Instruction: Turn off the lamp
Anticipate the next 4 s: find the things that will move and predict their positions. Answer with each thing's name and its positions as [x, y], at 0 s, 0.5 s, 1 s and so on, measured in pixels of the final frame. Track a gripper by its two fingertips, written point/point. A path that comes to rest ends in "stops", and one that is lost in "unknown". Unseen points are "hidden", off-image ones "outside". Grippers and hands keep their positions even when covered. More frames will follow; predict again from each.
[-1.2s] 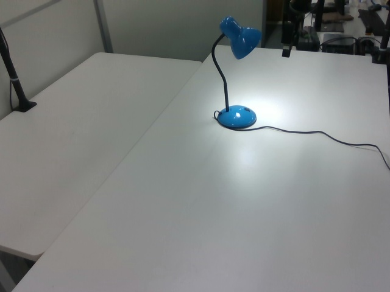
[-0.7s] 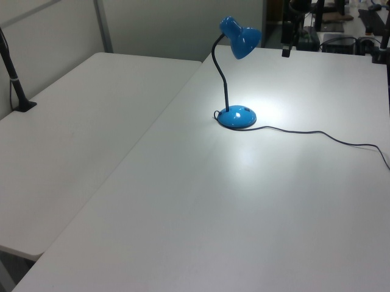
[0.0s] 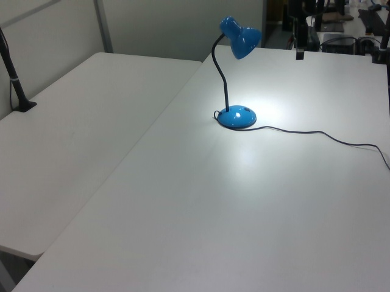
gripper: [297, 48]/[299, 60] [289, 72]/[289, 84] [269, 93]/[269, 93] [258, 103]/[258, 103] [251, 105]/[251, 105] [248, 109]/[248, 109] [251, 111]/[250, 111] [265, 115]/[265, 116] [292, 69]/[290, 75]

